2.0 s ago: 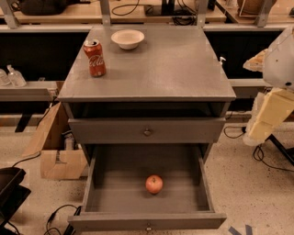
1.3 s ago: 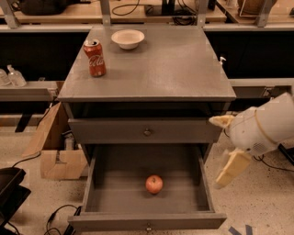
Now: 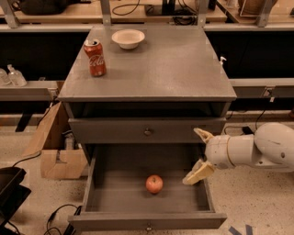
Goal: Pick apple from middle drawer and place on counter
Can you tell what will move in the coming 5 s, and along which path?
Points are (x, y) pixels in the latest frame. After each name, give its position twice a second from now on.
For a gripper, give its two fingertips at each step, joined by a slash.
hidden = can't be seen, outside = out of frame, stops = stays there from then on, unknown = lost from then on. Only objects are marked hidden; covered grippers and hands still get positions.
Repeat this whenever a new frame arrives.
red apple: (154, 185) (154, 185) (154, 185) (154, 185) (154, 185) (154, 185) (154, 185) (158, 180) (169, 167) (185, 140) (199, 112)
robot gripper with yellow fingers: (194, 129)/(185, 182) (180, 148)/(173, 196) (169, 160)/(163, 203) (164, 161)/(157, 203) (158, 162)/(153, 203) (153, 166)/(149, 202) (151, 172)/(147, 198) (154, 170)/(151, 190) (164, 158)/(161, 177) (180, 131)/(177, 150) (192, 104)/(190, 122)

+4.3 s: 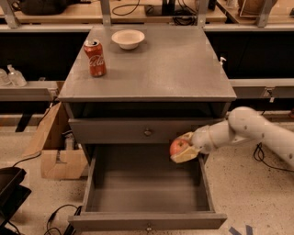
red apple: (180, 150) (194, 122) (209, 96) (210, 78) (199, 68) (181, 70) (168, 70) (162, 67) (158, 65) stops
robot gripper with yellow fingers: (175, 140)/(172, 159) (188, 113)/(186, 131) (202, 87)/(201, 104) (202, 69)/(200, 86) (192, 60)/(188, 76) (174, 63)/(171, 78) (162, 63)/(157, 77) (155, 60)/(151, 73) (152, 58)/(148, 70) (152, 58)/(147, 70) (152, 56)/(146, 73)

